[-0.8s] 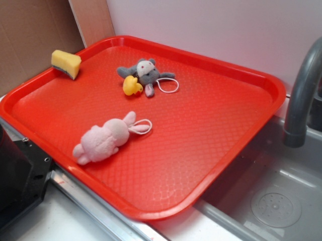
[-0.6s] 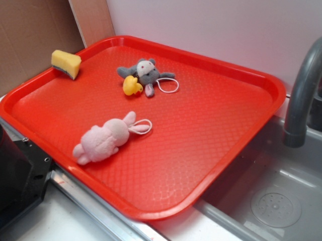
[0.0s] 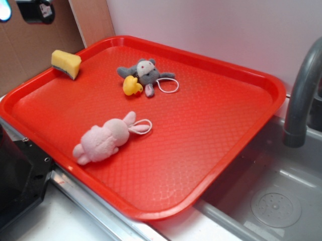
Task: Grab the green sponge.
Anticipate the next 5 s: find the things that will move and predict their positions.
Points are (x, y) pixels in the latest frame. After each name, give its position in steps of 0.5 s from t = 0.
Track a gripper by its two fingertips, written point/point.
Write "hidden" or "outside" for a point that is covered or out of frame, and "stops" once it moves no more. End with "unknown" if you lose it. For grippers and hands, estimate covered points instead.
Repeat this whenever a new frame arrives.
yellow and green sponge: (66, 64) (66, 64) (66, 64) (66, 64) (66, 64) (66, 64) (66, 64) (69, 62) (78, 58) (53, 45) (22, 33)
robot's right gripper: (14, 29)/(49, 30) (18, 35)/(58, 31) (29, 40)/(67, 33) (50, 66)/(84, 55) (17, 92)/(54, 80) (3, 100)/(42, 90) (10, 93)/(48, 83) (50, 70)/(82, 61) (67, 75)/(89, 68) (48, 63)/(64, 59) (20, 47)/(35, 44)

